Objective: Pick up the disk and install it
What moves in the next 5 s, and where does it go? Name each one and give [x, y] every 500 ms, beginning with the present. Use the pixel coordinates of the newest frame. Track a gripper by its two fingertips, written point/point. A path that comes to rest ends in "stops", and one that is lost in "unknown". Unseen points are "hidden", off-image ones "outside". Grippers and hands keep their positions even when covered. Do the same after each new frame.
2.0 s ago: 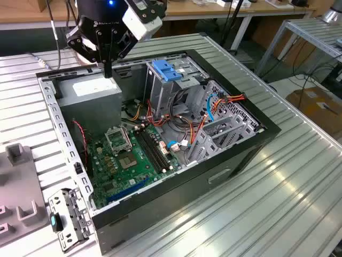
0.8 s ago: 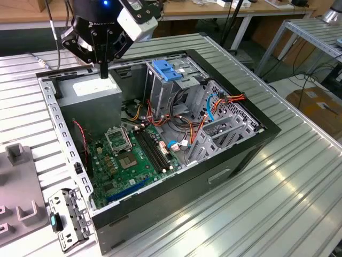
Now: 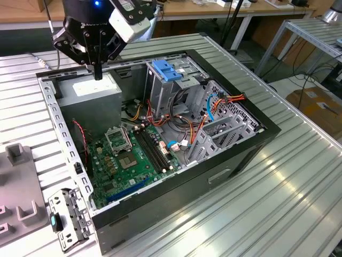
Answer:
gripper: [98, 78]/[98, 78] [94, 79]/[94, 79] [90, 80]/[90, 80] [86, 81]/[85, 81] [80, 83]/[79, 83] [74, 84]/[74, 84] [70, 85]/[69, 85] [65, 87]/[64, 87] [61, 88]/[60, 88] [56, 89]/[56, 89] [51, 90]/[51, 90]

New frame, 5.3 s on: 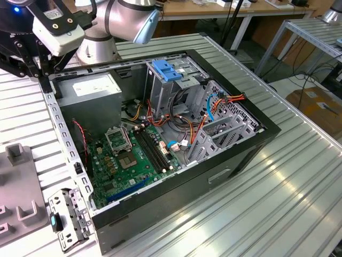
gripper: [48, 91]/[48, 91] [43, 92]/[43, 92] [38, 94]/[38, 94] [33, 95]/[32, 95] [29, 97]/[28, 97] [24, 98]/[24, 98] [20, 100]/[19, 100] [15, 101]/[15, 101] [12, 102]/[12, 102] [9, 103]/[9, 103] [9, 103]/[8, 104]

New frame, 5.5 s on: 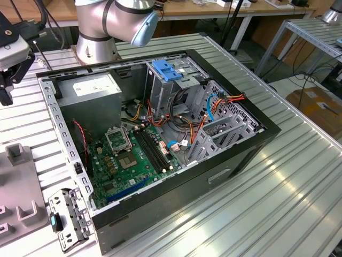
gripper: [8, 104]/[8, 104] [8, 104]/[8, 105] [8, 105]/[7, 105] [7, 105]/[6, 105] [6, 106]/[5, 106] [5, 106]/[5, 106] [4, 106]/[4, 106] [4, 107]/[3, 107] [3, 107]/[2, 107] stops

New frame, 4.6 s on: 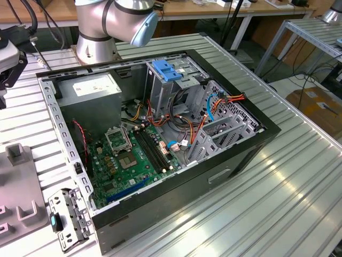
gripper: [2, 108]/[1, 108] [1, 108]/[1, 108] [0, 109]/outside outside outside outside outside outside outside outside outside

